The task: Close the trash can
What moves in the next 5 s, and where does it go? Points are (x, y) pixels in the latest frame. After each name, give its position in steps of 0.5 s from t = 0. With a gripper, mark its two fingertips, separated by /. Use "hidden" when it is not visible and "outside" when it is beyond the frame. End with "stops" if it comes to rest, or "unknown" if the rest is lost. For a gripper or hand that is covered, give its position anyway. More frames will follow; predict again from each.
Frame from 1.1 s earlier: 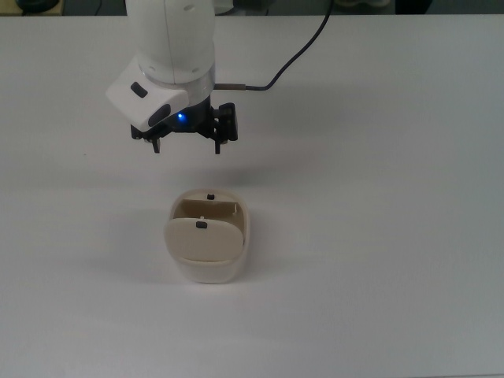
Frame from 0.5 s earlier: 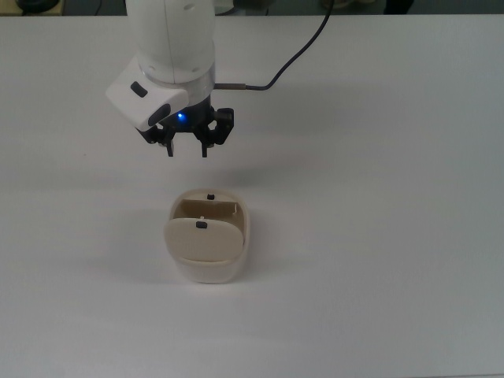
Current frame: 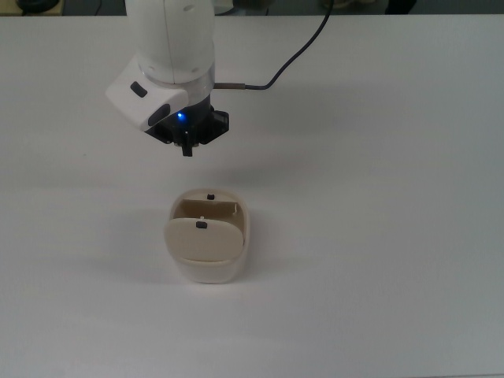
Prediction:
beige trash can lid: (204, 239) (204, 239) (204, 239) (204, 239) (204, 237) (207, 228) stops
gripper: (188, 153)/(190, 153) (191, 168)/(191, 168) (195, 203)/(195, 203) (200, 243)/(200, 242) (206, 234)/(207, 234) (211, 213)/(211, 213) (212, 207)/(212, 207) (209, 207)/(210, 207) (201, 194)/(201, 194) (168, 158)/(192, 156) (151, 141)/(204, 137)

